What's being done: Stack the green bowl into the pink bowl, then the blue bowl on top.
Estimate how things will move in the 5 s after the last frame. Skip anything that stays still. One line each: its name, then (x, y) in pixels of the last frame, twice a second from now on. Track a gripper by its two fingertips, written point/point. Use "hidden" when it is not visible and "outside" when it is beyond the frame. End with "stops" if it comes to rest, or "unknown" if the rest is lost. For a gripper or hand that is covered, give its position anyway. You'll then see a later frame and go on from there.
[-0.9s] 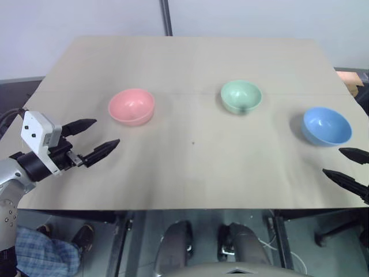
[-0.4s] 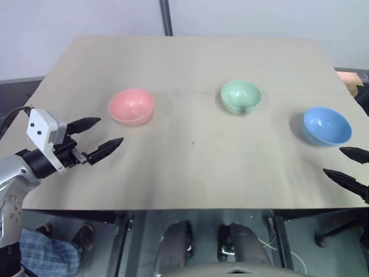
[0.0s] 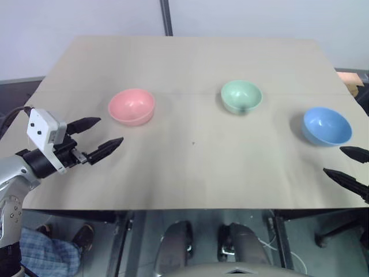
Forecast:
pink bowl: (131, 107) (131, 107) (131, 107) (130, 106) (159, 115) (196, 127) (205, 134) (206, 138) (206, 138) (204, 138) (201, 138)
green bowl: (241, 97) (241, 97) (241, 97) (241, 97) (241, 97) (241, 97) (240, 97) (239, 97) (237, 97) (236, 96) (233, 90)
blue bowl: (326, 126) (326, 126) (326, 126) (326, 126) (326, 126) (326, 126) (325, 126) (323, 125) (322, 124) (321, 123) (318, 121)
left gripper: (101, 119)/(123, 138) (116, 110)/(136, 128) (128, 112)/(143, 130) (135, 116)/(145, 125) (160, 130)/(166, 137) (190, 147)/(191, 152) (194, 136)/(191, 153) (181, 113)/(179, 142) (126, 110)/(137, 135) (108, 119)/(122, 141) (111, 117)/(125, 140)
right gripper: (340, 148)/(323, 168) (319, 130)/(302, 156) (305, 126)/(288, 154) (302, 128)/(286, 156) (302, 128)/(285, 156) (302, 127)/(284, 154) (298, 126)/(281, 152) (289, 122)/(274, 147) (262, 100)/(248, 122) (239, 99)/(228, 118) (232, 98)/(224, 112)

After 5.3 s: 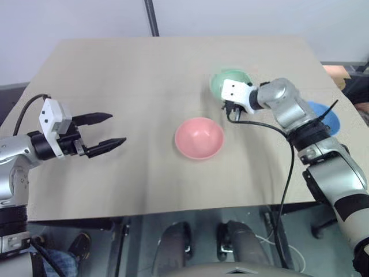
green bowl: (231, 87) (221, 100) (207, 122) (200, 133) (201, 133) stops
blue bowl: (316, 120) (318, 121) (318, 121) (318, 121) (318, 121) (318, 121) (323, 120) (310, 112) (254, 97) (200, 105) (200, 131)
left gripper: (113, 115)/(127, 138) (122, 116)/(134, 139) (131, 114)/(141, 137) (133, 114)/(142, 136) (133, 115)/(142, 137) (136, 113)/(144, 137) (140, 111)/(145, 137) (140, 113)/(144, 140) (138, 116)/(143, 142) stops
right gripper: (227, 98)/(222, 108) (217, 112)/(211, 120) (204, 129)/(197, 137) (249, 109)/(242, 130) (291, 113)/(284, 127) (305, 118)/(299, 130) (312, 125)/(306, 137) (298, 120)/(289, 129) (254, 111)/(244, 123) (204, 107)/(197, 125) (210, 110)/(209, 131)

